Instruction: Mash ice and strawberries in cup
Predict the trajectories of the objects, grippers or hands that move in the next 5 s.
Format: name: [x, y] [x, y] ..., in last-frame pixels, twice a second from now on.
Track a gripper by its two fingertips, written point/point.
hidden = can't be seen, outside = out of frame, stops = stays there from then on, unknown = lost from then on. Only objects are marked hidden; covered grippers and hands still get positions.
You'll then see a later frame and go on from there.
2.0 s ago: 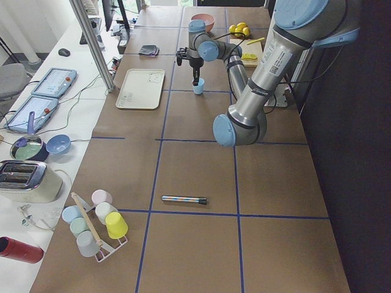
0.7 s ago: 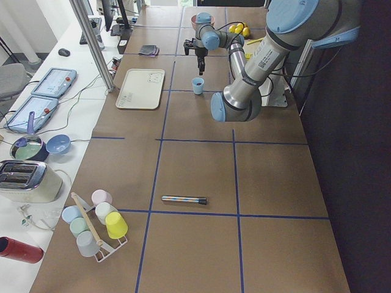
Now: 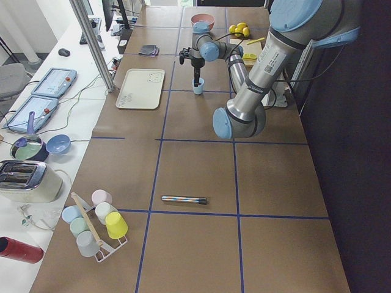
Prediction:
steel muddler with black tip: [185, 200] [185, 200] [185, 200] [185, 200] [185, 200] [185, 200] [185, 200] [178, 187] [166, 164] [153, 141] [153, 117]
robot's left gripper: [196, 86]/[197, 77] [182, 114]/[184, 103] [169, 158]/[174, 143] [169, 197]/[174, 178] [169, 213]/[172, 193] [174, 209]/[178, 192] [176, 208]/[180, 191] [177, 204]/[179, 196] [172, 195]/[173, 190] [150, 154]/[153, 150] [139, 107]/[144, 104]

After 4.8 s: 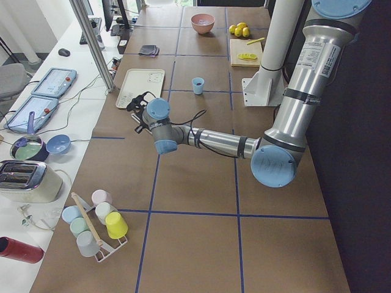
steel muddler with black tip: [147, 129] [161, 102] [176, 76] [189, 55] [193, 58] [195, 63] [197, 69] [196, 65] [195, 62] [189, 59] [185, 63]
robot's left gripper: [142, 127]/[146, 124] [143, 85]/[148, 82] [169, 60]/[174, 59] [185, 49]/[190, 47] [190, 51]/[194, 50] [193, 59]/[198, 58] [195, 64]/[199, 63] [195, 64]/[200, 63] [192, 56]/[197, 55] [184, 53]/[189, 52] [180, 58]/[184, 57]

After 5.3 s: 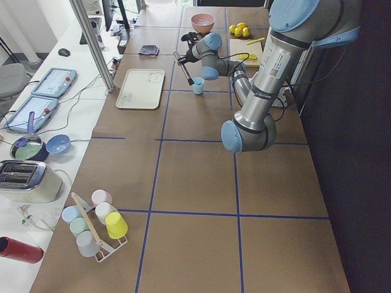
steel muddler with black tip: [183, 68] [179, 86] [175, 105] [172, 126] [177, 154] [182, 183] [184, 195] [185, 198] stops
robot's left gripper: [179, 64]/[182, 62] [177, 79]/[181, 78] [169, 101]/[172, 100] [164, 131]/[166, 128] [172, 162]/[173, 158] [176, 188]/[177, 183] [178, 202]/[179, 197] [177, 204]/[181, 189] [167, 204]/[172, 186] [150, 207]/[156, 186] [154, 211]/[160, 189]

